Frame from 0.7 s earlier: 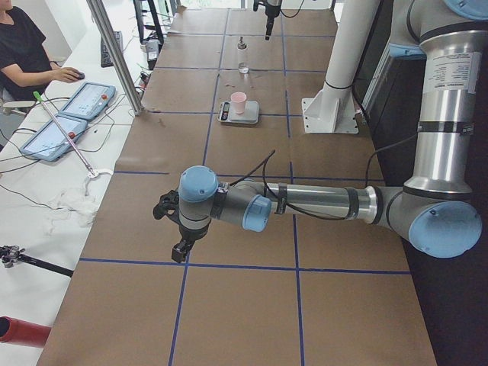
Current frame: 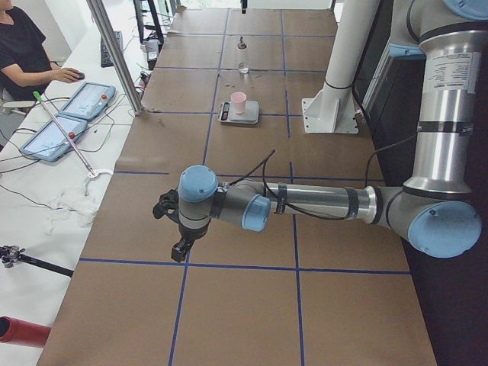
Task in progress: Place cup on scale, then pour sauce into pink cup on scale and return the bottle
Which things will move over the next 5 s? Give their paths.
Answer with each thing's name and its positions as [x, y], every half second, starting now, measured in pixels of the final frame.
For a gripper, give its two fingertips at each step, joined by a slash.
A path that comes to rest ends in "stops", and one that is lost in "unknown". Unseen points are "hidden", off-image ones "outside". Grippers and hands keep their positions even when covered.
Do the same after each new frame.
robot's left gripper: [183, 258]/[200, 235] [182, 256]/[200, 234] [185, 261]/[202, 238] [192, 275]/[207, 251] [196, 280]/[210, 255] [197, 276]/[210, 250] stops
robot's right gripper: [246, 15]/[244, 5] [239, 2]/outside [242, 3]/outside [244, 8]/[242, 2] [240, 10]/[239, 4] [237, 10]/[238, 4] [241, 7]/[242, 2] [247, 9]/[246, 4] [246, 8]/[245, 2] stops

